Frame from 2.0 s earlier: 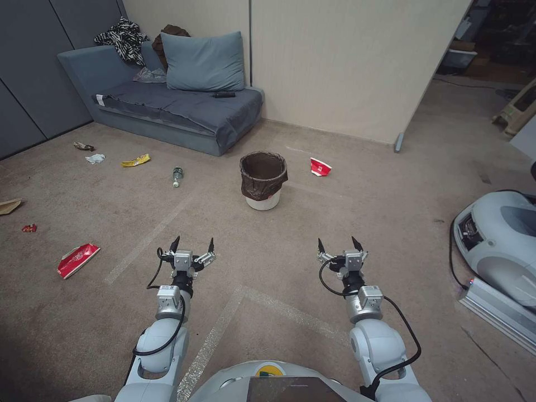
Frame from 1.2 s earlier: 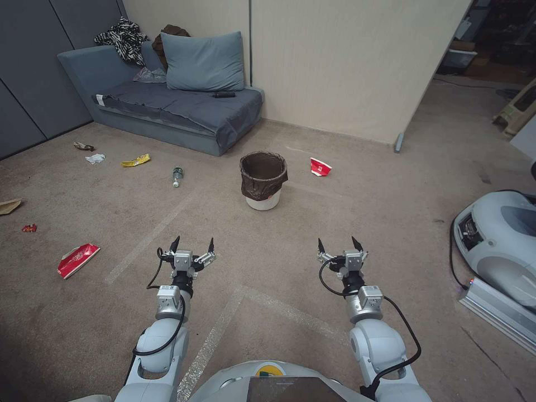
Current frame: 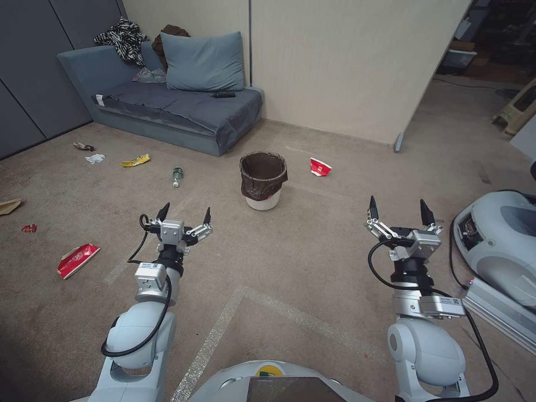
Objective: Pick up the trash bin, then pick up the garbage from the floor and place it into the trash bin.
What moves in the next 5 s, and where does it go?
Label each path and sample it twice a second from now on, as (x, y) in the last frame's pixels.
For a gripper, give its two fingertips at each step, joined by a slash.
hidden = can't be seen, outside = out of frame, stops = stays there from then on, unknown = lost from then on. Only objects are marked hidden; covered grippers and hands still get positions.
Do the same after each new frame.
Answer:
trash bin with dark liner: (264, 180) (263, 185) (262, 201) (263, 219) (262, 235) (263, 250) (263, 269) (263, 279) stops
crushed red paper cup: (320, 168) (320, 171) (324, 184) (329, 196) (333, 207) (337, 218) (340, 229) (342, 235) stops
robot's left gripper: (170, 203)/(210, 207) (170, 203)/(209, 207) (171, 204)/(210, 208) (173, 204)/(212, 209) (173, 204)/(212, 209) (174, 205)/(213, 210) (179, 207)/(217, 212) (186, 213)/(222, 217) (199, 247)/(233, 246) (207, 261)/(239, 259) (215, 267)/(245, 265)

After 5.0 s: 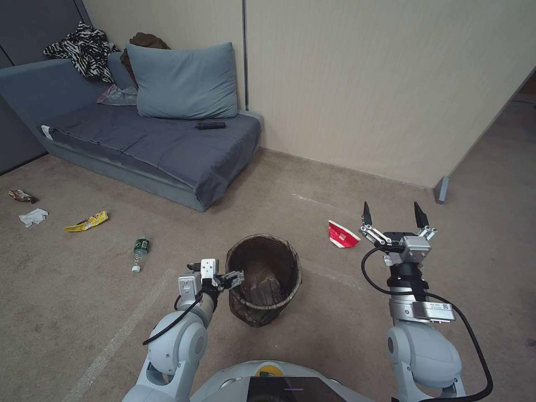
trash bin with dark liner: (263, 280) (263, 280) (263, 280) (261, 280) (264, 283) (260, 285) (264, 262) (265, 253) stops
crushed red paper cup: (343, 235) (343, 235) (343, 235) (343, 235) (343, 236) (343, 235) (343, 235) (343, 235) (345, 241) (351, 257) (357, 273)
robot's left gripper: (215, 267)/(245, 265) (215, 272)/(244, 269) (223, 275)/(244, 272) (234, 277)/(240, 276) (236, 279)/(237, 279) (231, 275)/(232, 275) (225, 239)/(226, 239) (227, 233)/(228, 233) stops

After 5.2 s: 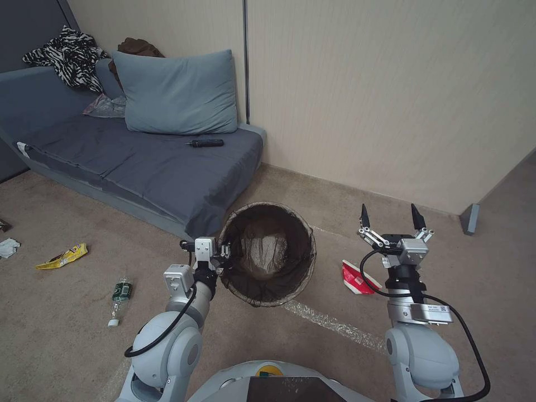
crushed red paper cup: (359, 279) (358, 278) (358, 278) (358, 278) (358, 278) (358, 278) (357, 278) (355, 278) (356, 273) (358, 265) (353, 212)
robot's right gripper: (412, 206)/(365, 206) (399, 218)/(359, 219) (373, 256)/(342, 260) (377, 265)/(349, 272) (376, 268)/(351, 277) (372, 272)/(348, 280) (366, 273)/(350, 278) (360, 276)/(356, 277) (359, 276)/(359, 276) (359, 275)/(359, 275) (365, 237)/(365, 237)

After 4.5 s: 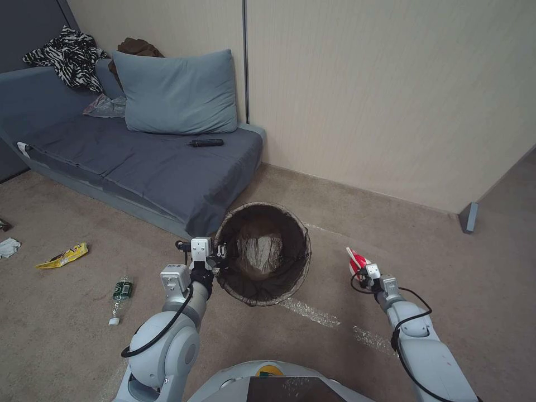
trash bin with dark liner: (263, 254) (262, 256) (262, 258) (265, 260) (267, 261) (263, 259) (260, 256) (260, 256) (257, 254) (252, 252) (246, 250)
crushed red paper cup: (358, 265) (353, 212) (331, 187) (286, 205) (240, 223) (242, 230) (245, 238) (250, 254) (250, 263) (244, 260) (238, 257)
robot's left gripper: (226, 234)/(227, 234) (224, 234)/(225, 234) (230, 240)/(231, 240) (236, 242)/(237, 242) (233, 241)/(234, 241) (232, 241)/(233, 241) (225, 237)/(226, 237) (224, 236)/(225, 236) (224, 236)/(225, 236) (221, 237)/(222, 237) (215, 236)/(216, 236)
robot's right gripper: (359, 275)/(359, 275) (365, 237)/(365, 237) (338, 180)/(338, 180) (247, 224)/(247, 224) (245, 234)/(245, 234) (245, 239)/(245, 239) (248, 248)/(247, 248) (255, 246)/(245, 255) (265, 242)/(239, 264) (300, 211)/(265, 231) (345, 201)/(304, 211)

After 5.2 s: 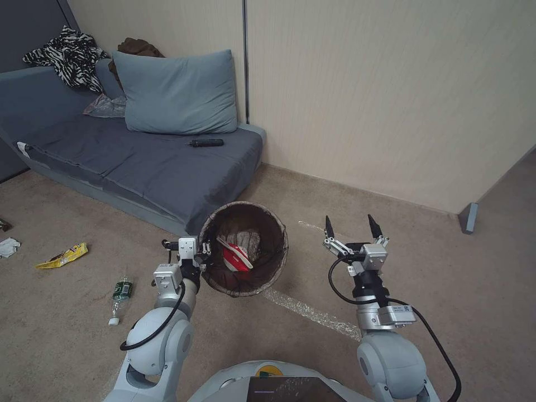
crushed red paper cup: (235, 255) (233, 253) (236, 259) (236, 265) (235, 266) (235, 266) (236, 266) (236, 267) (237, 266) (238, 261) (236, 254)

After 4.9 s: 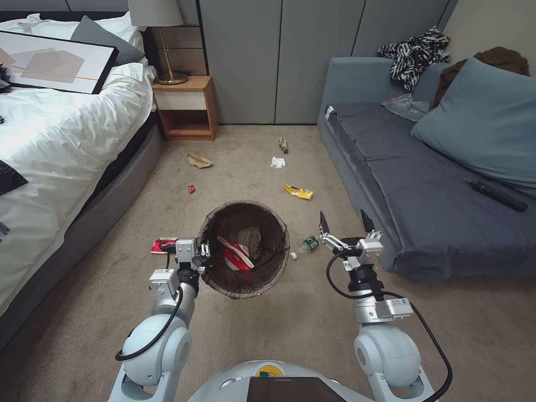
robot's right gripper: (361, 211)/(323, 213) (360, 211)/(323, 213) (360, 212)/(322, 214) (359, 212)/(322, 214) (359, 212)/(322, 215) (358, 212)/(321, 215) (361, 218)/(323, 218) (339, 279)/(308, 273) (330, 294)/(302, 287) (325, 298)/(298, 290) (331, 293)/(305, 284)

